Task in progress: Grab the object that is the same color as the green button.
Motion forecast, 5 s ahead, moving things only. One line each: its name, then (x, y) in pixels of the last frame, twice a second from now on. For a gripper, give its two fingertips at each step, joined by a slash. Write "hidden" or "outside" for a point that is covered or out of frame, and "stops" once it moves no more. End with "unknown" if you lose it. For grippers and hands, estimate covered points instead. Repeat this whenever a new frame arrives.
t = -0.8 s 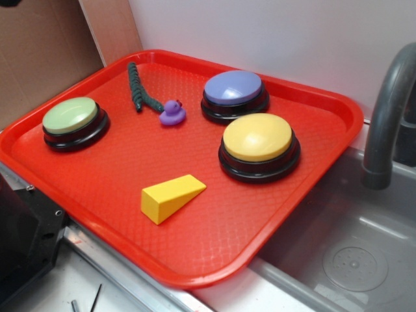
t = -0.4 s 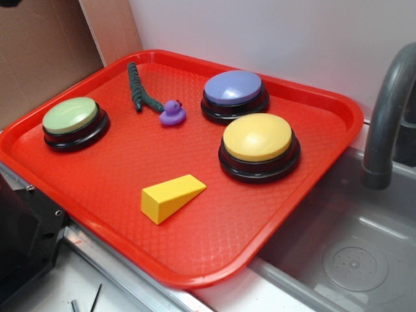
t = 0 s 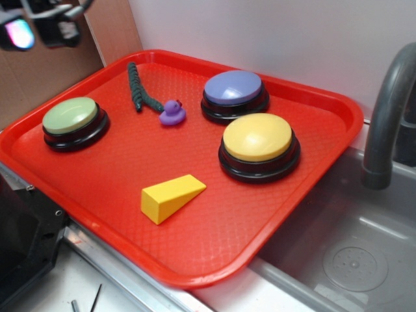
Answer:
robot's right gripper: (38, 53)/(77, 51) (104, 60)/(148, 57) (105, 60)/(149, 57) (123, 66)/(164, 52) (124, 85)/(163, 70) (127, 91)/(166, 80) (134, 89)/(161, 80) (141, 51)/(155, 48) (126, 45)/(151, 40) (121, 79)/(162, 68) (132, 89)/(171, 82)

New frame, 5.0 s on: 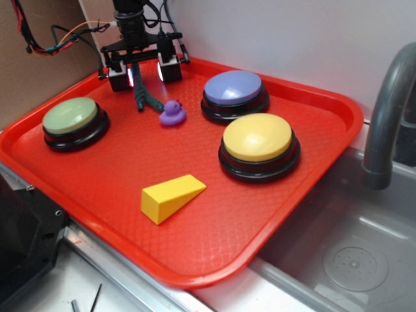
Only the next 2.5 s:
dark green rope: (142, 91) (146, 89) (139, 83) (135, 78) (127, 60) (114, 40)
robot's right gripper: (132, 89)/(171, 82) (141, 89)/(162, 84) (139, 80)/(156, 77) (130, 52)/(150, 50) (117, 26)/(138, 24) (100, 4)/(122, 1)

